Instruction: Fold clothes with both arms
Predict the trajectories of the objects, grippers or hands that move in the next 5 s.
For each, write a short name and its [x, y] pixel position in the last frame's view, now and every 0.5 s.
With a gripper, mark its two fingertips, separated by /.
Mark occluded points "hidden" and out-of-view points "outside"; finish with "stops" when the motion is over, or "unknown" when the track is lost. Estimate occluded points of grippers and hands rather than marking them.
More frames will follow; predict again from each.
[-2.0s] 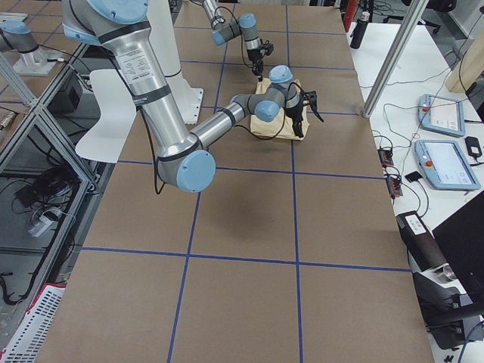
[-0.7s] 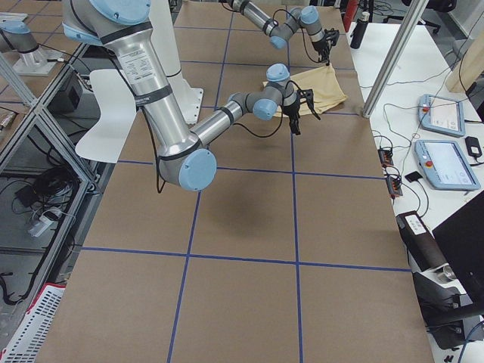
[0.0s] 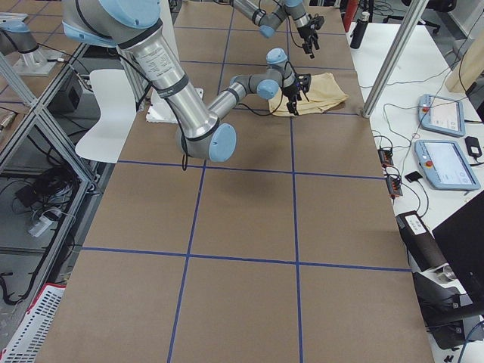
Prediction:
pale yellow shirt: [309, 95] [309, 95] [309, 95] [305, 98] [300, 101] [295, 105] [292, 107] [289, 109] [286, 111] stops
robot's right gripper: [300, 100]/[297, 114] [296, 107]/[294, 114] [293, 112]/[292, 117] [291, 115]/[291, 115] [288, 114]/[288, 114] [270, 120]/[270, 120] [264, 118]/[262, 124] [274, 100]/[273, 113] [280, 82]/[280, 96] [279, 85]/[282, 96] [281, 100]/[285, 106]

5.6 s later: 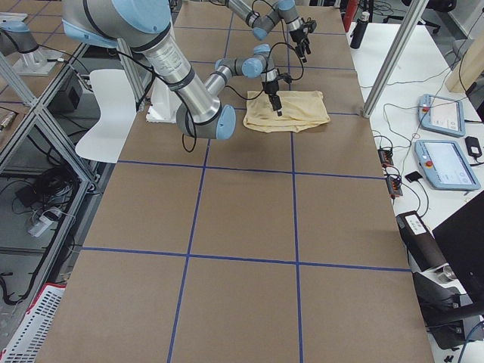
robot's right gripper: [274, 112]/[278, 117] [270, 114]/[275, 118] [270, 116]/[273, 118] [270, 118]/[271, 119] [271, 114]/[271, 114] [269, 116]/[270, 118] [265, 115]/[266, 117] [264, 117]/[265, 117] [267, 116]/[267, 116] [262, 128]/[262, 128] [264, 128]/[265, 129]

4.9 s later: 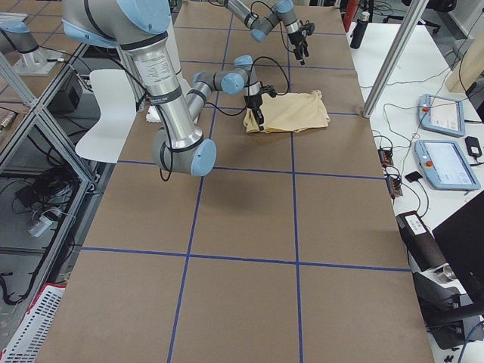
robot's left gripper: [307, 57]/[303, 65] [305, 58]/[302, 65] [280, 74]/[279, 78] [253, 85]/[253, 91] [249, 91]/[249, 95] [249, 92]/[249, 96] [250, 94]/[250, 98] [250, 96]/[250, 98] [251, 96]/[251, 96] stops
robot's right gripper: [261, 130]/[261, 130] [274, 110]/[276, 116] [276, 99]/[276, 113] [272, 105]/[272, 120] [272, 106]/[272, 120] [272, 107]/[272, 121] [272, 107]/[272, 122] [272, 107]/[272, 122] [271, 109]/[271, 124] [264, 112]/[259, 125] [255, 117]/[248, 126]

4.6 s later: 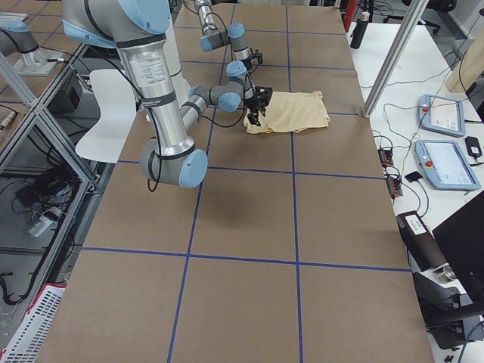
pale yellow shirt: [287, 112] [287, 112] [287, 111] [287, 111] [287, 111] [288, 110] [285, 109] [277, 109] [268, 108] stops
robot's left gripper: [252, 93]/[252, 93] [252, 93]/[252, 93] [252, 93]/[252, 93] [252, 93]/[252, 93] [252, 93]/[252, 93] [251, 93]/[251, 93] [246, 83]/[246, 83] [228, 68]/[228, 68] [247, 73]/[247, 73] [272, 78]/[272, 78] [284, 85]/[284, 85]
robot's right gripper: [262, 113]/[256, 126] [253, 118]/[246, 127] [249, 118]/[242, 127] [250, 121]/[248, 124] [253, 124]/[250, 127] [257, 121]/[257, 122] [246, 105]/[246, 105] [226, 90]/[226, 90] [258, 97]/[257, 98] [275, 107]/[274, 108] [279, 108]/[279, 109]

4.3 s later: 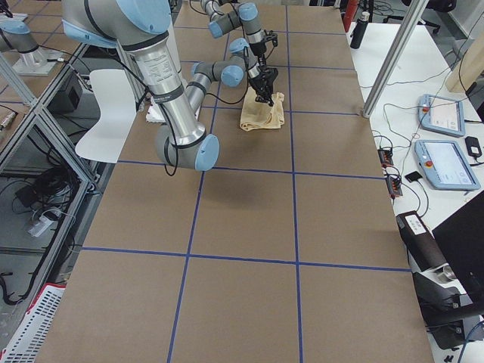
robot's left gripper: [266, 76]/[266, 77] [281, 83]/[281, 83] [291, 77]/[290, 83] [292, 55]/[288, 63] [288, 19]/[281, 29] outside outside outside outside stops
robot's right gripper: [272, 105]/[272, 105] [278, 108]/[277, 109] [287, 104]/[284, 110] [294, 99]/[291, 113] [295, 124]/[298, 140] [279, 177]/[286, 199] [238, 221]/[239, 247] [234, 219]/[234, 246] [239, 216]/[240, 242] [236, 219]/[238, 246] [236, 219]/[237, 246]

